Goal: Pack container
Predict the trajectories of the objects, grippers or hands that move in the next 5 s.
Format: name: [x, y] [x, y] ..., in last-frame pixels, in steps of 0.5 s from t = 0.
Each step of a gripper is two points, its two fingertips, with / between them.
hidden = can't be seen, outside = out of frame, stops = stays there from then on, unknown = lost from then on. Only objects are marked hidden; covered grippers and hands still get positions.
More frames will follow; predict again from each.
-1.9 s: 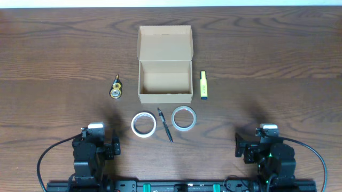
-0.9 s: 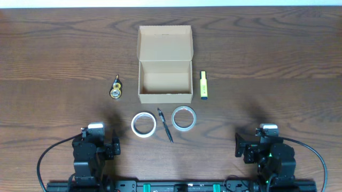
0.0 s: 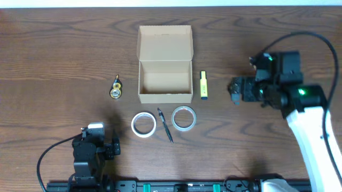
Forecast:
yellow highlighter: [204, 85] [204, 85] [204, 85] [204, 85] [204, 85] [207, 84] [211, 79] [180, 62] [175, 65] [175, 73] [176, 82]
robot's right gripper: [228, 86]/[255, 87] [211, 87]/[237, 90] [204, 80]/[229, 83] [203, 83]/[226, 85] [200, 84]/[222, 86] [206, 88]/[214, 88] [213, 79]/[218, 79] [175, 59]/[180, 57] [173, 71]/[177, 69] [176, 83]/[180, 81] [174, 84]/[180, 80]

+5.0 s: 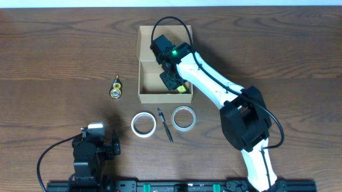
clear tape roll: [184, 118] [184, 118] [184, 118] [184, 118] [184, 118] [184, 118] [184, 118] [185, 119] [191, 130] [185, 116] [177, 83]
robot's right gripper: [174, 84]/[180, 80] [172, 80]/[180, 75] [170, 73]/[187, 63] [190, 82]/[216, 72] [192, 115]/[218, 114] [189, 114]/[213, 122] [189, 119]/[208, 127] [193, 121]/[199, 124] [201, 132]/[201, 132] [201, 129]/[202, 129] [187, 75]/[187, 75]

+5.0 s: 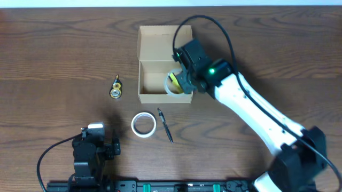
clear tape roll: [177, 83] [176, 78] [174, 82] [172, 85] [170, 87] stops
robot's right gripper: [187, 75]/[187, 75] [183, 70]/[183, 70] [180, 75]/[183, 72] [175, 73]/[182, 65] [174, 90]/[196, 74] [169, 139]/[192, 125] [161, 142]/[182, 129] [162, 140]/[179, 131] [167, 137]/[176, 131] [171, 136]/[172, 135] [181, 136]/[181, 136]

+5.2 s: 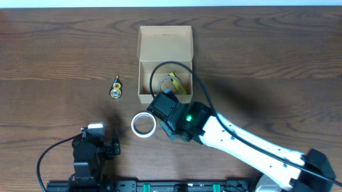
robot's left gripper: [87, 133]/[114, 132] [87, 133]/[114, 132] [87, 133]/[114, 132] [87, 133]/[114, 132] [87, 133]/[114, 132] [87, 133]/[114, 132] [87, 133]/[114, 132] [87, 133]/[114, 132] [87, 133]/[114, 132] [86, 131]/[113, 132] [96, 87]/[123, 93]
robot's right gripper: [175, 121]/[176, 121] [177, 76]/[179, 75] [176, 86]/[178, 85] [173, 92]/[179, 86] [168, 80]/[175, 74] [167, 74]/[193, 55] [224, 108]/[255, 101] [229, 125]/[257, 121] [232, 127]/[260, 124] stops

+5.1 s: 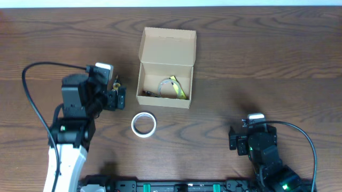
black and yellow correction tape: [116, 87] [116, 87] [116, 87] [116, 87] [116, 87] hidden hidden hidden hidden hidden [160, 85]
robot's left gripper: [99, 79]/[126, 86] [104, 76]/[128, 80] [101, 80]/[123, 80] [105, 93]/[126, 93] [111, 96]/[120, 97] [105, 81]/[115, 81] [131, 71]/[142, 74] [154, 80]/[164, 84] [156, 87]/[165, 91] [154, 85]/[167, 92] [147, 63]/[170, 71]

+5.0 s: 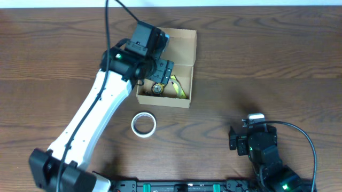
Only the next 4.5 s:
white tape roll: [144, 125] [144, 125] [144, 125] [144, 125] [145, 124] [148, 124] [147, 120] [153, 86] [161, 70] [165, 76]
robot's left gripper: [147, 63]/[170, 71] [128, 106]/[156, 109] [128, 134]/[152, 127] [127, 137]/[149, 124] [135, 137]/[146, 128] [141, 131]/[142, 131] [137, 134]/[137, 134] [140, 83]/[141, 83] [151, 73]/[151, 73] [155, 82]/[155, 82]

